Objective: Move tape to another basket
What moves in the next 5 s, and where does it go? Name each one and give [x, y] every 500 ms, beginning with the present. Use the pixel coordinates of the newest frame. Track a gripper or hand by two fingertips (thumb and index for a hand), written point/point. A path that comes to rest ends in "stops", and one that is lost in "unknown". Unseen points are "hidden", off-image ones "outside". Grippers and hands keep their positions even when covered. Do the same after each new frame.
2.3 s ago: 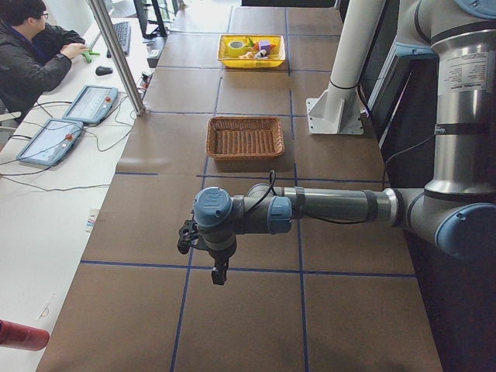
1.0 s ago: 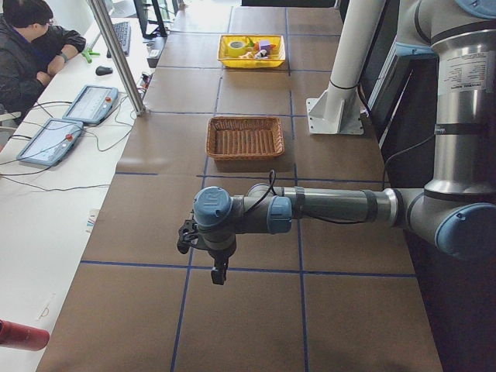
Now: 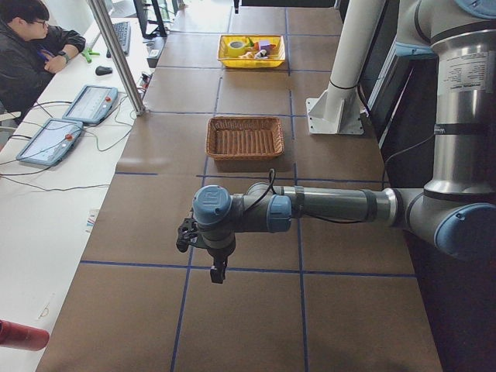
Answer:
yellow tape roll: [236, 48] [236, 48] [236, 48] [236, 48] [236, 48] [236, 47] [234, 46] [232, 44] [228, 39] [222, 32] [232, 41]
hand on the left: [50, 57]/[42, 52] [51, 57]/[45, 50] [51, 58]/[48, 51] [50, 61]/[50, 59] [49, 64]/[52, 66] [49, 64]/[54, 68] [51, 59]/[56, 62] [53, 54]/[59, 56] [55, 53]/[61, 53] stops
hand on the right: [49, 62]/[47, 68] [49, 62]/[47, 69] [49, 62]/[46, 69] [46, 59]/[43, 65] [44, 55]/[40, 61] [43, 53]/[39, 59] outside outside outside outside outside
robot's left gripper: [222, 277]/[229, 249] [222, 277]/[229, 248] [222, 277]/[229, 248] [222, 276]/[229, 248] [222, 276]/[229, 248] [222, 276]/[229, 248] [222, 276]/[229, 248] [221, 275]/[229, 247] [219, 270]/[227, 243] [212, 246]/[220, 219] [217, 207]/[220, 181]
robot's right gripper: [238, 16]/[239, 9] [236, 25]/[236, 18] [233, 37]/[234, 30] [236, 44]/[237, 37] [239, 48]/[239, 41] [241, 52]/[241, 45] [241, 51]/[241, 49] [238, 48]/[238, 47] [230, 40]/[230, 39] [225, 37]/[225, 36] [234, 44]/[235, 44]

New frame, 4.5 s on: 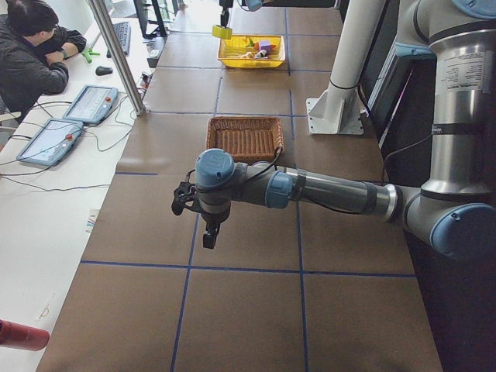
yellow tape roll: [222, 32] [233, 42] [243, 49] [252, 48] [260, 47] [268, 46] [273, 46] [277, 47] [280, 49] [283, 51] [285, 53]
robot's left gripper: [212, 242]/[220, 216] [219, 204]/[221, 179] [235, 167]/[234, 144] [245, 134]/[241, 111] [251, 108]/[245, 85] [258, 77]/[249, 57] [272, 60]/[263, 43] [276, 57]/[266, 40] [280, 55]/[270, 38] stops
robot's right gripper: [225, 37]/[226, 37] [235, 46]/[236, 46] [247, 59]/[248, 60] [254, 58]/[255, 59] [264, 57]/[265, 60] [270, 57]/[271, 60] [274, 58]/[274, 61] [280, 61]/[281, 64] [284, 64]/[284, 67] [286, 66]/[287, 69] [287, 67]/[287, 70]

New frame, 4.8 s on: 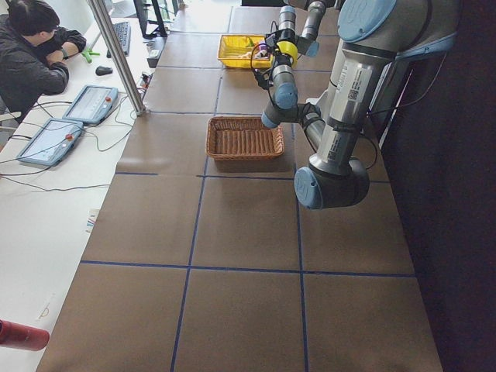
yellow tape roll: [285, 53] [285, 53] [285, 53] [279, 58] [270, 74] [259, 94] [249, 115] [247, 129] [247, 139] stops
robot's left gripper: [282, 54]/[272, 38] [282, 53]/[273, 39] [279, 47]/[277, 44] [276, 48]/[276, 48] [262, 62]/[262, 61] [255, 82]/[255, 82] [248, 105]/[248, 105] [247, 124]/[247, 124] [249, 130]/[249, 129] [248, 134]/[248, 120] [236, 135]/[236, 118]
robot's right gripper: [286, 67]/[287, 70] [287, 66]/[288, 70] [286, 60]/[289, 72] [285, 57]/[289, 72] [272, 58]/[276, 71] [249, 59]/[250, 66] [234, 64]/[235, 63] [228, 61]/[229, 56] [225, 55]/[225, 48] [222, 47]/[222, 39] [228, 30]/[226, 22]

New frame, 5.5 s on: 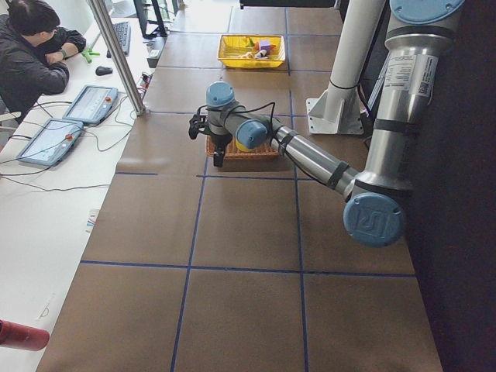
robot's left gripper: [220, 166]/[225, 146] [218, 211]/[226, 189] [220, 249]/[227, 224] [226, 265]/[232, 238] [224, 266]/[229, 238] [225, 274]/[230, 245] stops

